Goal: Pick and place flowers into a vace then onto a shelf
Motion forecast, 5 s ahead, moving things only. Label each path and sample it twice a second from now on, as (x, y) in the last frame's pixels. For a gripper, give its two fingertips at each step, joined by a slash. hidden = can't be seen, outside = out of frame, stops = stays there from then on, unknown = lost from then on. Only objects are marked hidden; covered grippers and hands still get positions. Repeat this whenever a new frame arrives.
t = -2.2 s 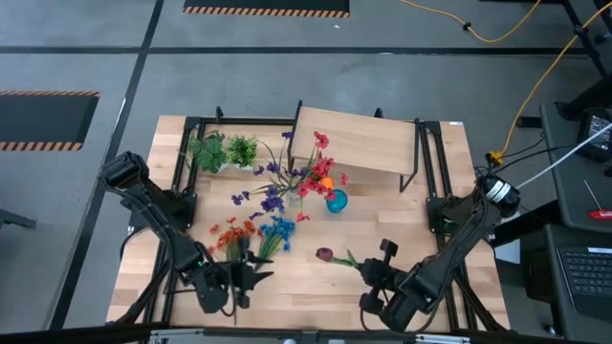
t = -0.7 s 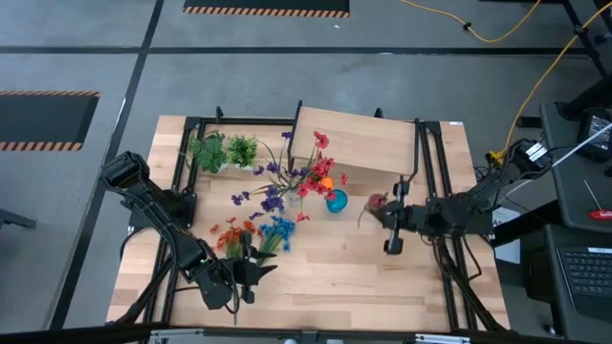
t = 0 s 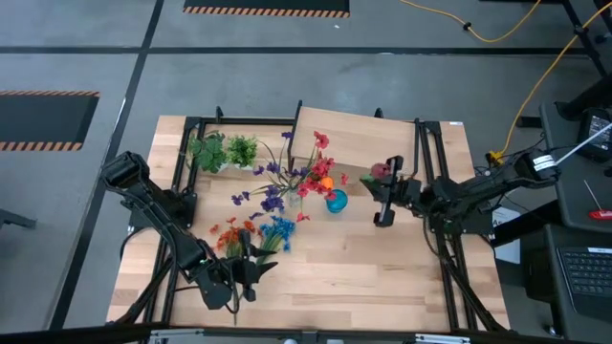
dark pink tulip: (376, 175) (361, 171) (355, 172) (346, 178) (348, 183) (361, 191) (366, 194) (368, 203) stops
robot's right gripper: (362, 179)/(362, 179) (351, 174)/(351, 174) (346, 176)/(346, 176) (342, 180)/(342, 179) (339, 185)/(341, 178) (339, 188)/(343, 176) (349, 197)/(351, 184) (357, 210)/(357, 196) (366, 212)/(365, 198) (374, 214)/(373, 202) (373, 232)/(372, 228)

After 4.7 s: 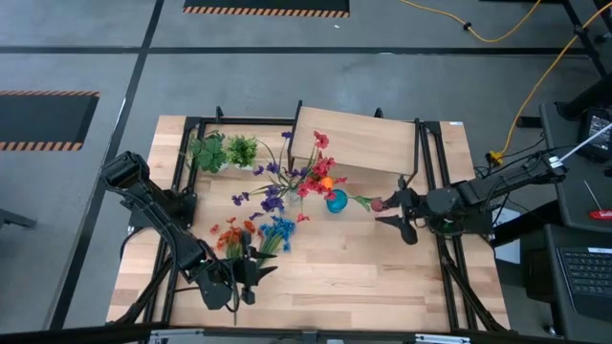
blue flower bunch: (273, 241) (273, 241) (273, 241) (273, 241) (273, 241) (272, 241) (272, 240) (272, 240) (274, 241) (286, 250) (307, 267)
robot's left gripper: (277, 257)/(278, 266) (277, 263)/(278, 270) (282, 277)/(283, 282) (264, 279)/(266, 283) (265, 271)/(268, 280) (253, 262)/(260, 271) (257, 260)/(264, 269) (252, 258)/(259, 266) (255, 262)/(260, 269) (262, 269)/(263, 269) (278, 286)/(278, 287)
robot's right gripper: (375, 219)/(375, 208) (370, 239)/(370, 238) (369, 254)/(369, 254) stops

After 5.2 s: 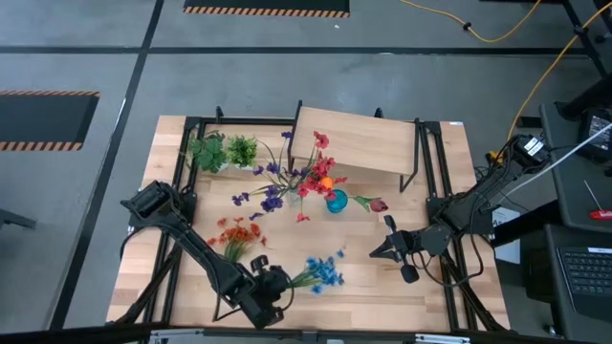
blue flower bunch: (317, 275) (330, 281) (346, 289) (364, 292) (378, 272) (383, 259) (383, 255) (383, 254) (383, 251) stops
robot's left gripper: (284, 288)/(284, 289) (296, 284)/(296, 285) (313, 299)/(313, 300) (337, 286)/(337, 287) (351, 270)/(351, 271) (359, 254)/(359, 255) (360, 252)/(360, 253) (361, 252)/(361, 253) (362, 249)/(362, 250) (363, 241)/(363, 242) (363, 244)/(363, 245)
robot's right gripper: (370, 257)/(370, 256) (370, 257)/(370, 256) (370, 257)/(370, 256) (370, 257)/(370, 256) (368, 255)/(368, 254) (366, 256)/(365, 255) (363, 259)/(362, 256) (364, 263)/(360, 248) (357, 256)/(355, 241) (358, 256)/(355, 245) (356, 251)/(356, 250)

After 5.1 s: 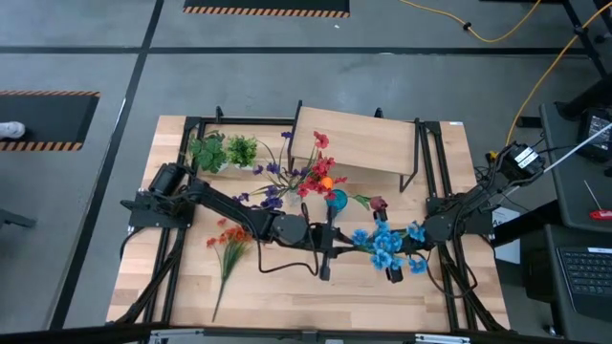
dark pink tulip: (368, 202) (368, 202) (368, 202) (368, 203) (368, 203) hidden hidden hidden hidden hidden (375, 172)
blue flower bunch: (383, 247) (382, 243) (381, 240) (380, 236) (384, 213) (379, 198) (376, 191) (377, 191) (374, 189) (365, 190) (356, 192)
robot's left gripper: (363, 245)/(362, 246) (360, 252)/(359, 261) (334, 270)/(332, 282) (314, 301)/(314, 301) (319, 283)/(318, 283) (320, 270)/(320, 270) stops
robot's right gripper: (356, 251)/(356, 250) (357, 254)/(357, 253) (362, 262)/(362, 262) (360, 241)/(360, 241) (362, 219)/(362, 218) (356, 203)/(356, 202) (351, 194)/(351, 194) (352, 193)/(352, 193) (351, 192)/(351, 192) (348, 192)/(348, 192) (341, 196)/(341, 196)

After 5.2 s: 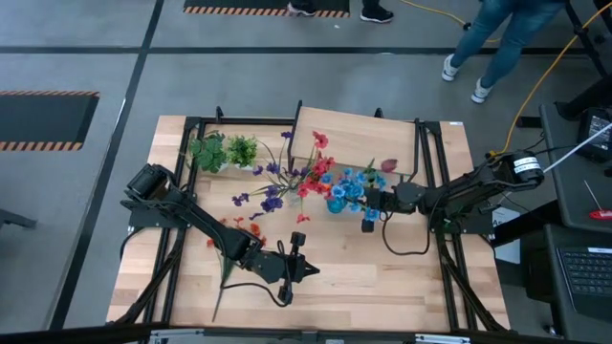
robot's left gripper: (320, 270)/(320, 271) (320, 270)/(320, 270) (319, 270)/(318, 270) (309, 269)/(309, 269) (274, 259)/(274, 259) (239, 272)/(239, 272) (229, 279)/(229, 279) (228, 273)/(231, 275) (219, 273)/(228, 279) (221, 272)/(230, 278) (222, 277)/(232, 283)
robot's right gripper: (340, 196)/(340, 196) (340, 201)/(341, 195) (341, 205)/(342, 195) (349, 205)/(350, 195) (354, 216)/(354, 215) (351, 225)/(351, 225) stops

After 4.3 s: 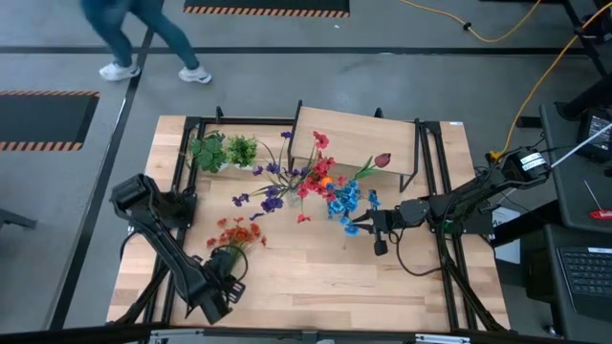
orange flower bunch: (233, 248) (233, 248) (232, 248) (242, 252) (260, 257) (291, 274) (319, 295) (342, 289) (353, 273) (358, 259) (361, 248)
robot's left gripper: (220, 273)/(229, 279) (224, 277)/(233, 283) (222, 278)/(231, 283) (226, 281)/(226, 281) (237, 280)/(237, 280) (265, 287)/(265, 287) (287, 298)/(287, 299) (320, 275)/(320, 275) (341, 257)/(341, 257) (350, 245)/(350, 245) (350, 244)/(350, 244)
robot's right gripper: (347, 225)/(346, 224) (346, 225)/(346, 224) (346, 225)/(346, 224) (346, 225)/(346, 224) (348, 224)/(347, 224) (349, 227)/(349, 226) (353, 241)/(353, 241) (357, 246)/(357, 246) (358, 245)/(358, 245) (361, 252)/(359, 244) (351, 251)/(349, 241)

